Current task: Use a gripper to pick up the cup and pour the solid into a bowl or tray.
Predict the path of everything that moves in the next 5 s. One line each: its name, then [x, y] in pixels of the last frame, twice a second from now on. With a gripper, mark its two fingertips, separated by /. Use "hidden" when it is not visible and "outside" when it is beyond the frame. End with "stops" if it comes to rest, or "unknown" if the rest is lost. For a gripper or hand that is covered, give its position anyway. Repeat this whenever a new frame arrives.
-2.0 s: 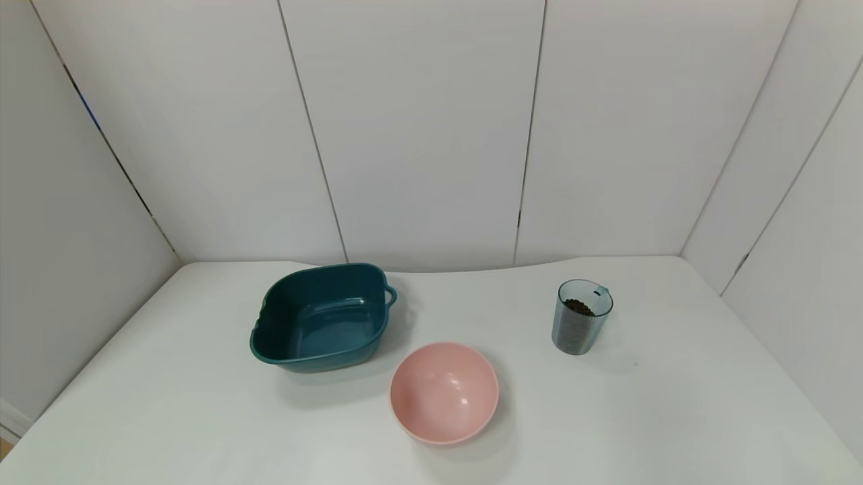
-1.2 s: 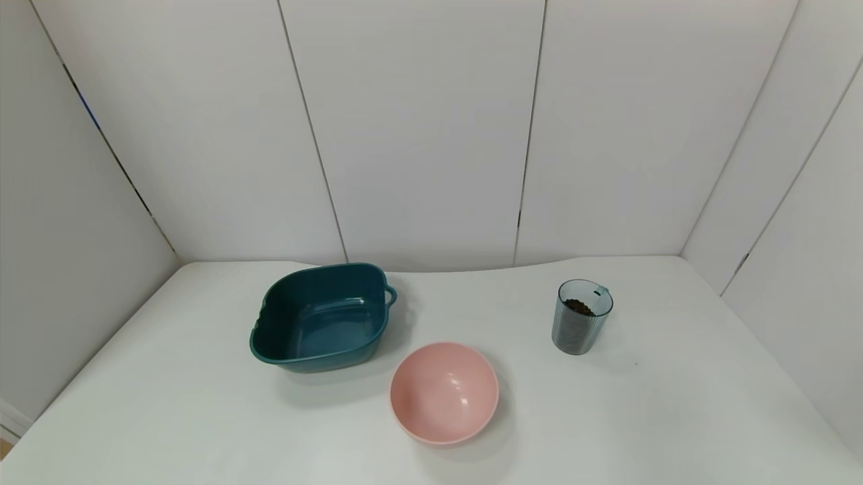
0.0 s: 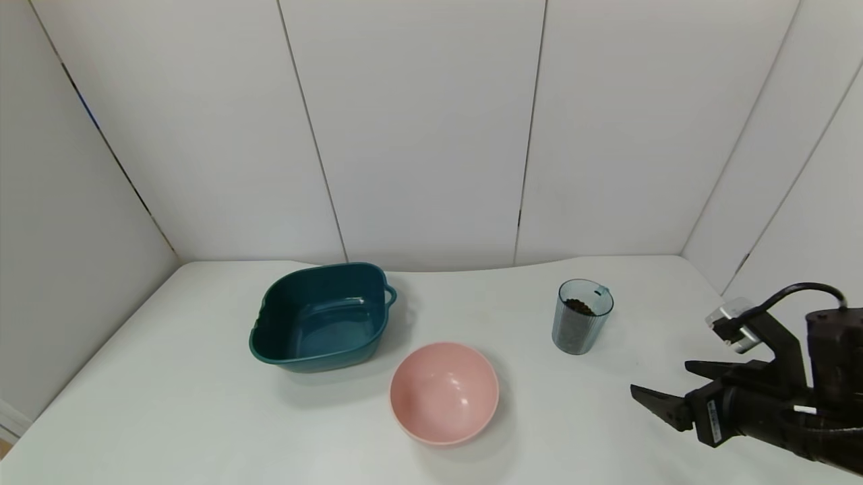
translucent blue cup: [581, 317] [581, 317] [581, 317] [581, 317] [581, 317] [581, 316] [581, 316] [581, 315] [581, 309] [577, 287] [563, 242]
brown coffee beans: [577, 325] [577, 325] [577, 325] [577, 325] [577, 325] [577, 325] [577, 324] [577, 323] [577, 318] [573, 297] [561, 255]
robot's right gripper: [635, 393]/[687, 369] [581, 372]/[630, 351] [559, 355]/[607, 338] [557, 337]/[606, 324] [557, 328]/[607, 316] [552, 325]/[601, 314] [551, 322]/[599, 311] [555, 320]/[594, 311] [556, 318]/[594, 309] [552, 298]/[592, 288] [533, 253]/[575, 241]

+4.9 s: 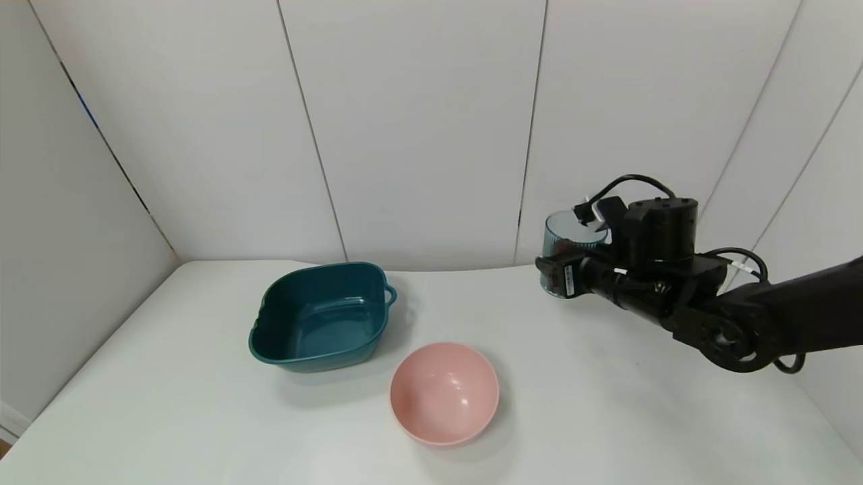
translucent blue cup: [570, 253] [542, 213] [503, 187] [446, 202] [410, 233] [391, 260] [396, 266] [401, 273] [396, 279] stops
brown coffee beans: [568, 265] [541, 226] [503, 202] [450, 216] hidden hidden hidden hidden [398, 290] [392, 292] [373, 301]
robot's right gripper: [541, 263]/[582, 252] [510, 223]/[553, 209] [472, 203]/[517, 186] [427, 214]/[469, 187] [388, 268]/[423, 231] [396, 293]/[418, 250] [403, 288]/[413, 244] [407, 294]/[410, 251] [404, 296]/[400, 254] [403, 300]/[394, 259] [406, 299]/[393, 259]

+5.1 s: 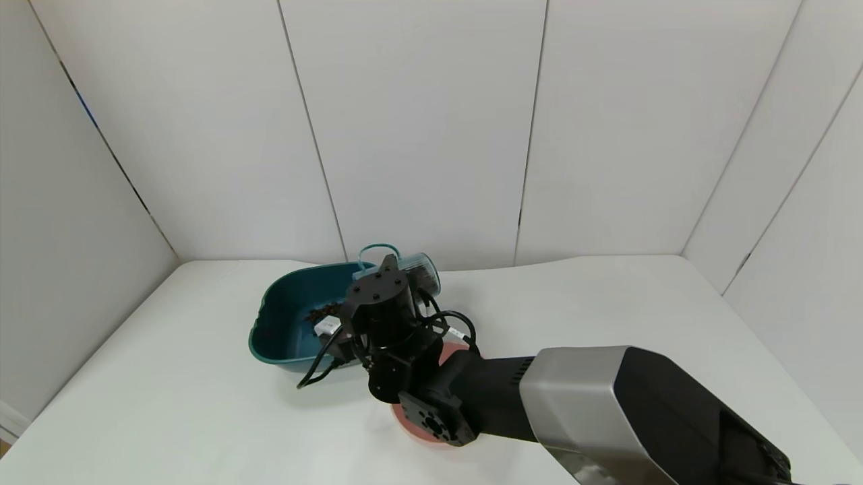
translucent blue cup: [396, 282] [401, 280] [401, 280] [402, 278] [404, 276] [408, 275] [411, 276] [423, 272] [446, 247] [475, 228] [508, 216]
brown coffee beans: [367, 304] [342, 322] [337, 326] stops
robot's right gripper: [407, 300]/[394, 261] [410, 298]/[396, 260] [412, 298]/[397, 260] [412, 296]/[398, 258] [412, 295]/[400, 256] [413, 293]/[406, 253] [415, 297]/[411, 256] [420, 295]/[428, 252] [440, 262]/[459, 218] [473, 240]/[498, 196] [494, 225]/[532, 189]

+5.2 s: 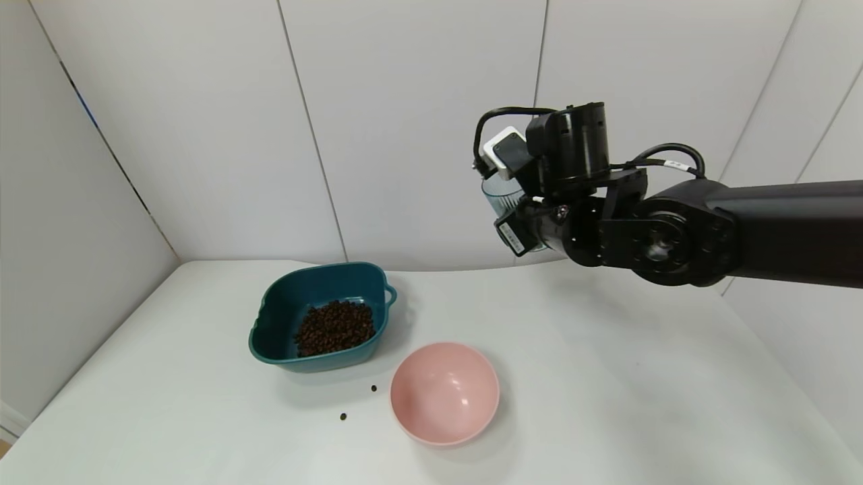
translucent blue cup: [520, 212] [536, 231] [552, 251] [552, 275] [548, 292] [543, 300] stops
robot's right gripper: [503, 224]/[546, 194] [533, 255]/[578, 235] [529, 260]/[575, 247] [532, 287]/[575, 275] [529, 296]/[570, 287] [522, 303]/[562, 295] [518, 307]/[560, 298] [516, 306]/[563, 297] [520, 324]/[568, 310] [539, 313]/[593, 295] [594, 306]/[658, 284]

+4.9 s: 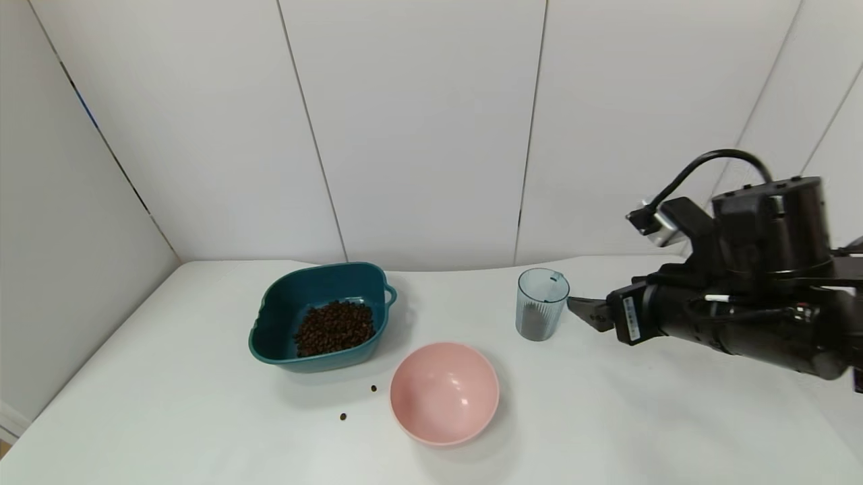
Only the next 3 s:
robot's right gripper: [572, 306]/[634, 285] [683, 314]/[753, 288] [853, 351]/outside outside outside outside outside

